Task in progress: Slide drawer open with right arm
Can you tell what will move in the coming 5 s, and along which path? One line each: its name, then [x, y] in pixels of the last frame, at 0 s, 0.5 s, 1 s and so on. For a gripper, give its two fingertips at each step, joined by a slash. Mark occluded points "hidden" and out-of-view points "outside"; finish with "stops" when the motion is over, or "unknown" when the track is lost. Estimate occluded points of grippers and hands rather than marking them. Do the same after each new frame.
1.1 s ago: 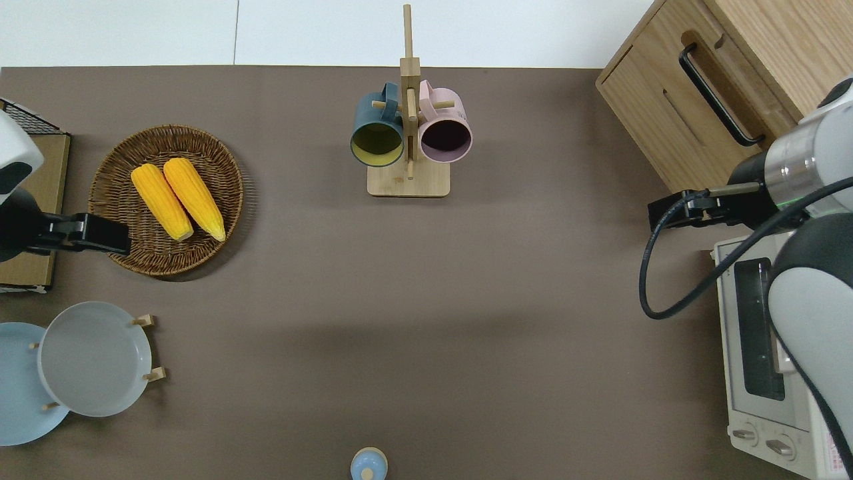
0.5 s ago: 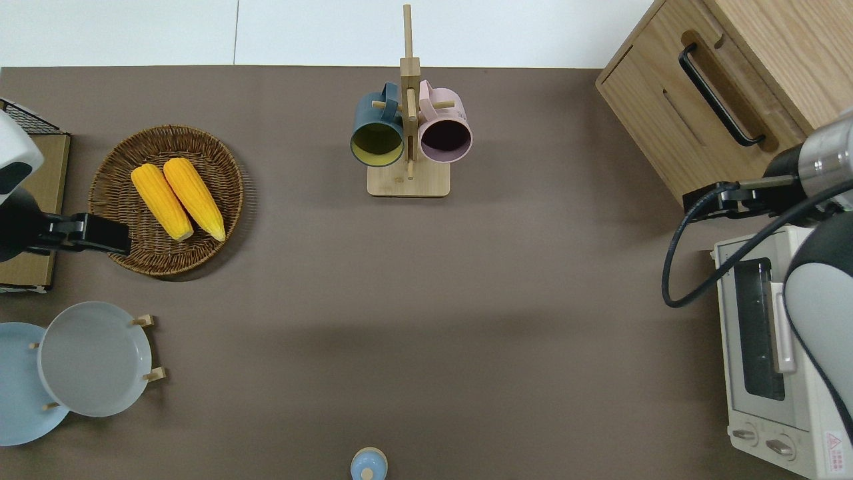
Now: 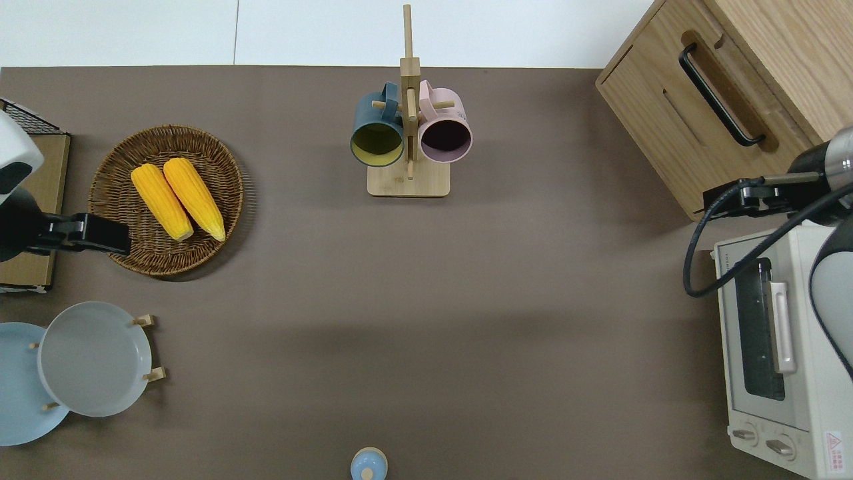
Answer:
wooden drawer with black handle: [789, 56] [789, 56] [789, 56] [789, 56] [789, 56] [789, 56] [789, 56] [789, 56] [789, 56] [786, 58] [755, 76]
right gripper: [704, 193]/[706, 211] [697, 196]/[700, 213] [715, 187]/[717, 203] [760, 149]/[763, 165] [740, 130]/[744, 143] [708, 102]/[713, 110] [724, 74]/[729, 82] [723, 75]/[729, 83] [718, 80]/[723, 88] [712, 83]/[717, 91] [674, 103]/[679, 111]

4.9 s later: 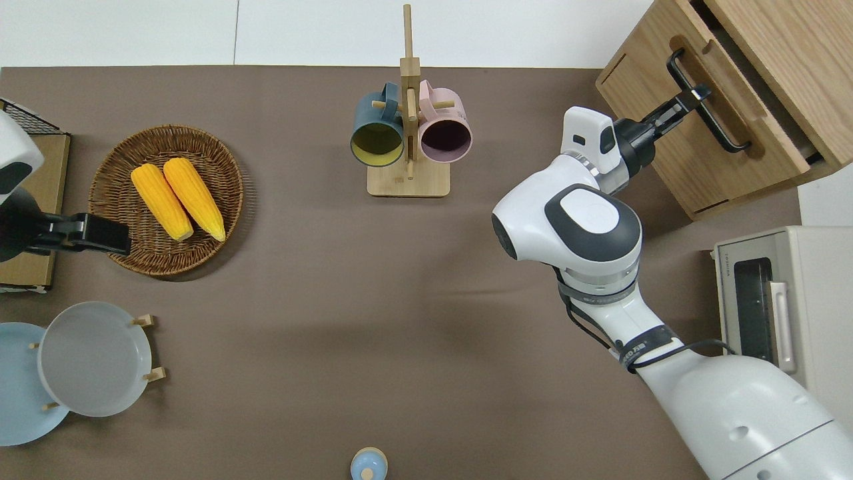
wooden drawer with black handle: [778, 63] [692, 113] [674, 123] [666, 128] [665, 129] stops
small green packet: hidden [652, 165] [641, 172] [630, 178] [629, 180] [628, 187] [628, 187] [628, 187] [628, 187] hidden [628, 187]
right gripper: [702, 88]/[708, 96] [596, 144]/[602, 152] [577, 153]/[582, 161] [566, 160]/[571, 168] [565, 157]/[570, 165] [562, 148]/[568, 156] [557, 154]/[562, 162] [544, 175]/[550, 185] [552, 197]/[556, 212] [576, 223]/[578, 239] [616, 206]/[619, 225]

